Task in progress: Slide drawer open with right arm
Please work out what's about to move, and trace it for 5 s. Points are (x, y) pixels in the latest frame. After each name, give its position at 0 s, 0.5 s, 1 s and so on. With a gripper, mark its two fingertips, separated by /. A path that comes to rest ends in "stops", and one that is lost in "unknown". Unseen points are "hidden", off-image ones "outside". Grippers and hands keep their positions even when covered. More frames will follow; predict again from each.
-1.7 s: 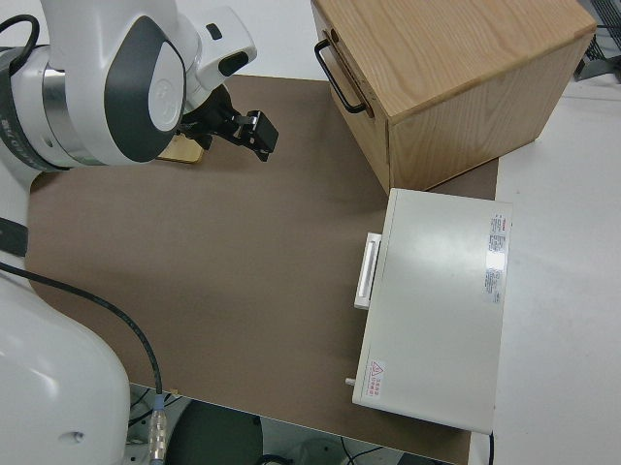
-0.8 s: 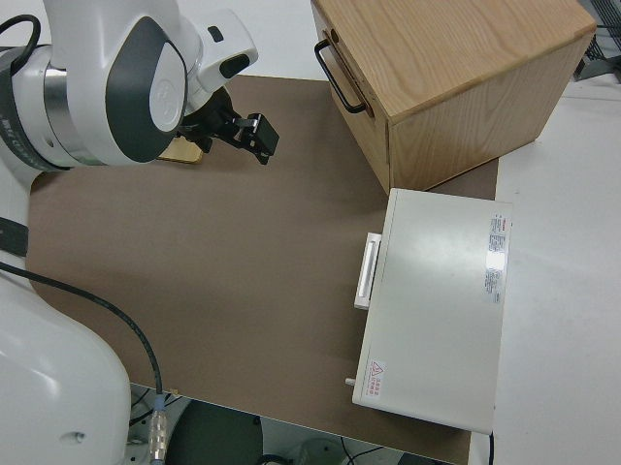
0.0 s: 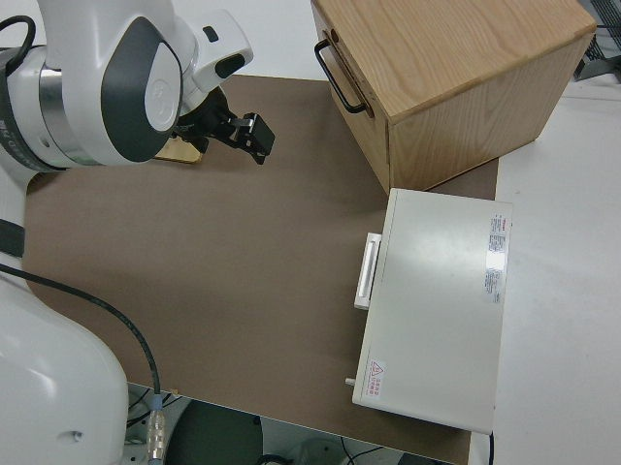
robot's right gripper: (262, 160)/(208, 150) (262, 158)/(209, 151) (255, 160)/(205, 159) (263, 150)/(229, 170) (274, 130)/(256, 162) (269, 119)/(265, 156) (276, 108)/(281, 144) (290, 93)/(297, 130) (322, 85)/(324, 121) (331, 76)/(334, 112) (343, 73)/(346, 107)

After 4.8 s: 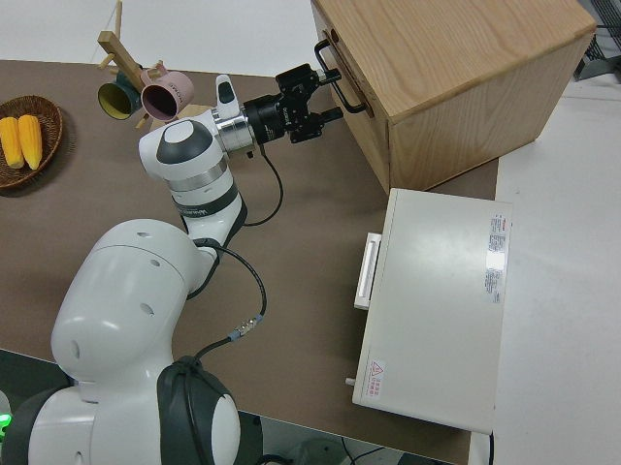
wooden drawer with black handle: (415, 57) (414, 57) (413, 58) (409, 60) (390, 69) (349, 88) (319, 102) (303, 109) (287, 116) stops
small green packet: hidden hidden hidden hidden (374, 92) (332, 111) (300, 126) (285, 133) (269, 140) stops
robot's right gripper: (340, 72)/(343, 108) (350, 75)/(352, 100) (356, 86)/(356, 93) (350, 89)/(350, 95) (323, 102)/(324, 109) (289, 120)/(289, 126) (247, 142)/(247, 148) (228, 152)/(229, 157) (217, 157)/(218, 163) (199, 153)/(201, 168) (186, 147)/(191, 176)

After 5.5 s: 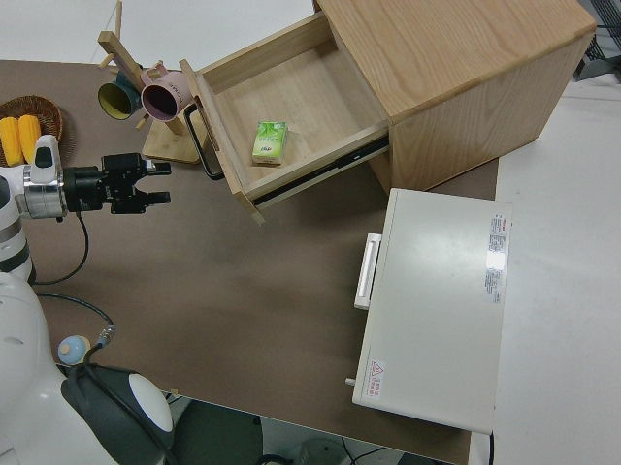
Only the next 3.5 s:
robot's right gripper: (170, 171)/(169, 198) (161, 187)/(145, 207) (172, 196)/(138, 200) (219, 190)/(173, 185) (263, 188)/(214, 179) (282, 178)/(231, 164) (284, 173)/(233, 159) (280, 167)/(228, 154)

